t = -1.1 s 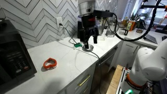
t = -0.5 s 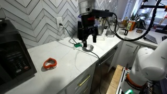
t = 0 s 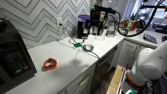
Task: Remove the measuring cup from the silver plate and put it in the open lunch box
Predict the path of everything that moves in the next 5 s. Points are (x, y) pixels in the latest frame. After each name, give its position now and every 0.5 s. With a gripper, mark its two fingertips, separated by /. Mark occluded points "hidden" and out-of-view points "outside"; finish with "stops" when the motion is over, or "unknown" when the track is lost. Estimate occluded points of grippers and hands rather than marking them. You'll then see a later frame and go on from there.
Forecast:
white measuring cup: (89, 46) (89, 46) (89, 46) (89, 46) (89, 46) (89, 44) (88, 40) (92, 34) (98, 27) (100, 28) (100, 32)
gripper: (98, 35)/(89, 35) (97, 39)/(89, 39) (94, 34)/(86, 33) (96, 42)/(88, 41) (95, 47)/(88, 46) (91, 47)/(87, 46) (89, 43)/(89, 43) (100, 29)/(99, 29) (101, 27)/(101, 27) (105, 32)/(105, 31) (102, 33)/(102, 32)

